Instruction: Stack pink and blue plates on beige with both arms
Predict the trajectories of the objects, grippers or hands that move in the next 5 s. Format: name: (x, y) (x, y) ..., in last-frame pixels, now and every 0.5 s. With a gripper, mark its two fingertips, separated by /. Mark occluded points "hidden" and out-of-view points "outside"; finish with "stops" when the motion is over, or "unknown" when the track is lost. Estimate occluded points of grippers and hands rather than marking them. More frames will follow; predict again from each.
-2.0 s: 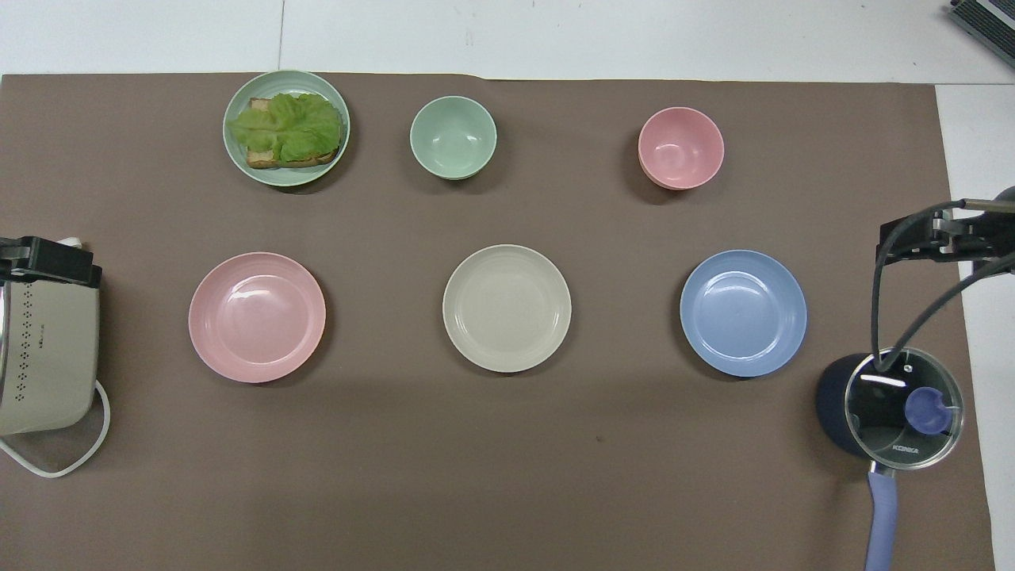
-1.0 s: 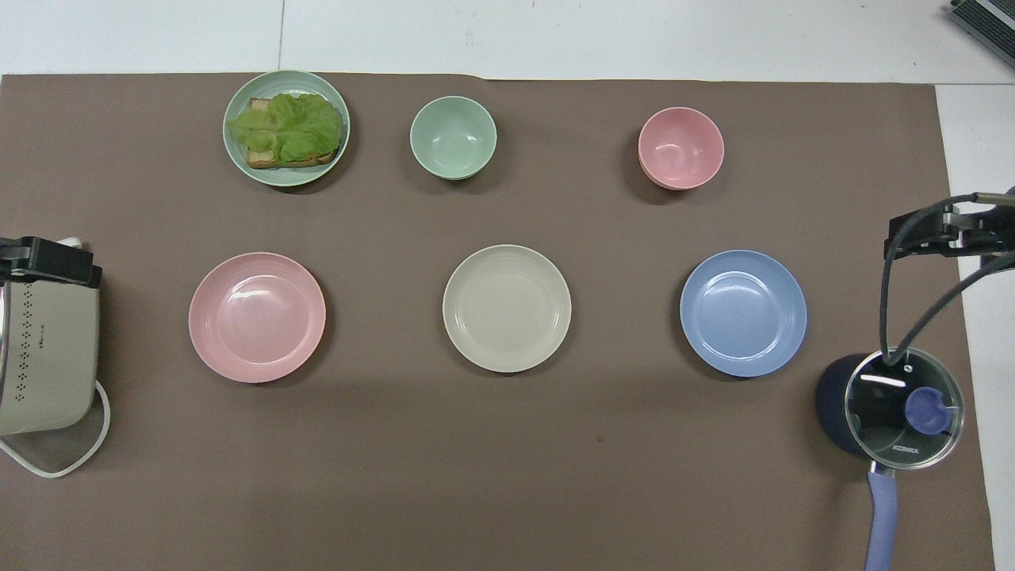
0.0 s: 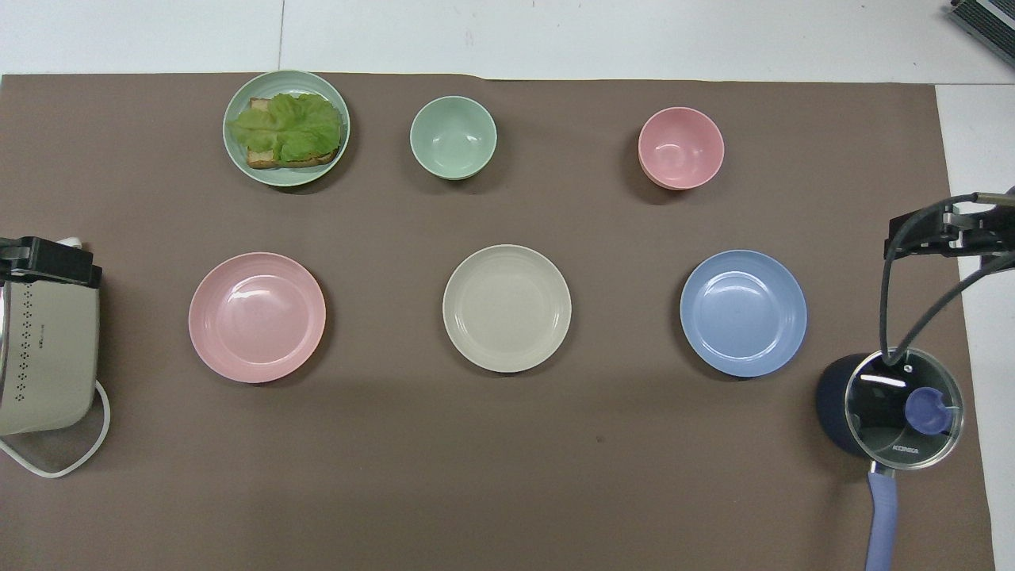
robot's left gripper: (88, 276)/outside (88, 276)/outside (88, 276)/outside (89, 276)/outside (90, 276)/outside (90, 276)/outside (132, 273)/(52, 273) (190, 295)/(124, 298) (209, 310)/(149, 315) (213, 309)/(159, 314) (198, 308)/(182, 309)

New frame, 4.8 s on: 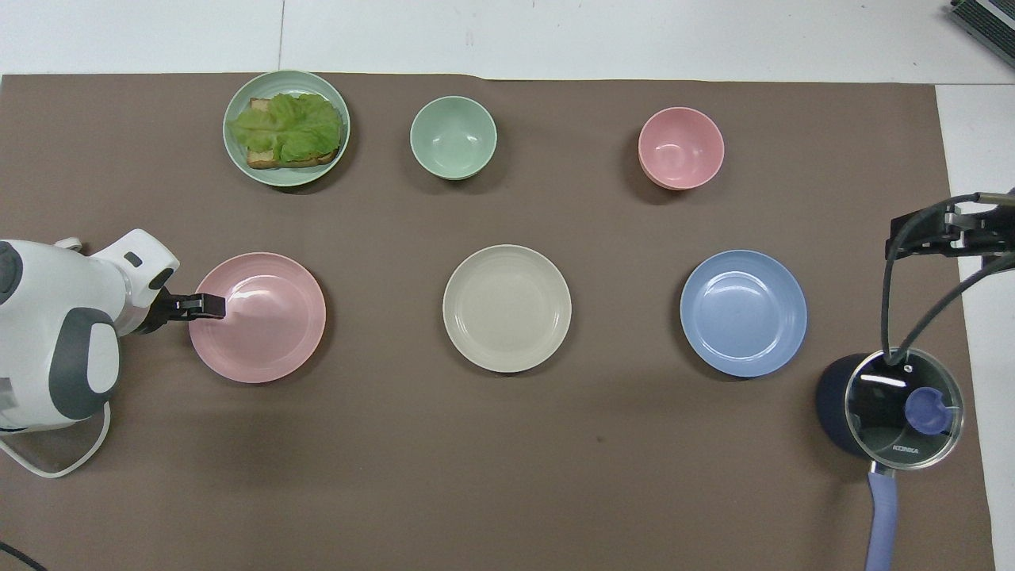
pink plate: (257, 317) (260, 294) (306, 263) (400, 264) (475, 295) (491, 317) (489, 311) (489, 307) (497, 306) (506, 308) (506, 308)
robot's left gripper: (209, 310)/(176, 313) (176, 295)/(173, 295) (189, 266)/(186, 266) (347, 274)/(344, 275) (407, 312)/(404, 313) (426, 332)/(424, 333) (424, 325)/(421, 326) (426, 324)/(423, 325) (438, 314)/(414, 325) (437, 300)/(382, 323) (300, 289)/(233, 301)

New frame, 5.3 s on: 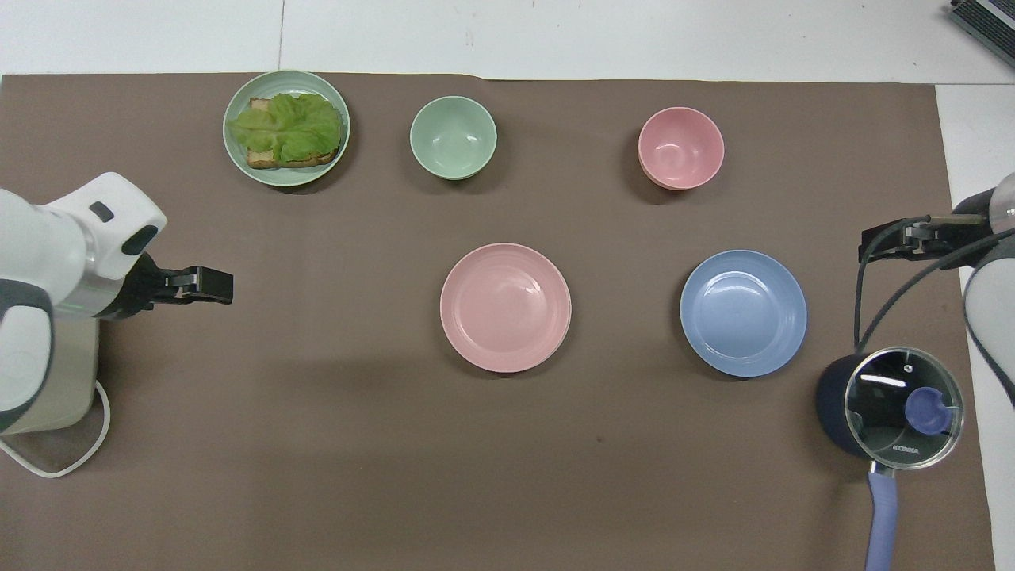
blue plate: (744, 312) (744, 312) (744, 312) (744, 312) (741, 312) (735, 311) (730, 306) (718, 308) (625, 295) (556, 294) (522, 298)
robot's left gripper: (221, 293)/(146, 299) (127, 283)/(37, 287) (95, 289)/outside stops
robot's right gripper: (940, 264)/(863, 258) (891, 285)/(825, 282) (876, 295)/(817, 293) (861, 309)/(805, 306) (825, 311)/(787, 312) (792, 312)/(788, 312) (789, 310)/(787, 310) (784, 312)/(782, 312) (685, 301)/(683, 301) (622, 301)/(620, 300) (584, 307)/(582, 307)

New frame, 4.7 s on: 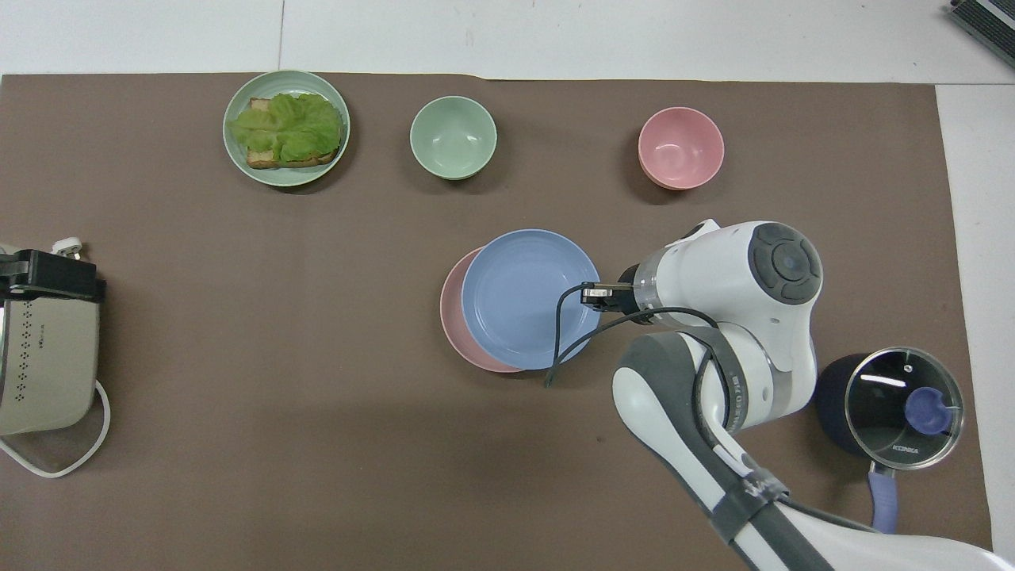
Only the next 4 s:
blue plate: (531, 298) (513, 298) (511, 302) stops
robot's right gripper: (598, 308)/(596, 307) (577, 309)/(575, 308) (574, 314)/(572, 314) (571, 317)/(568, 316) (590, 311)/(552, 306) (687, 300)/(626, 291) (874, 320)/(795, 311) (958, 303)/(864, 292) (960, 283)/(867, 271)

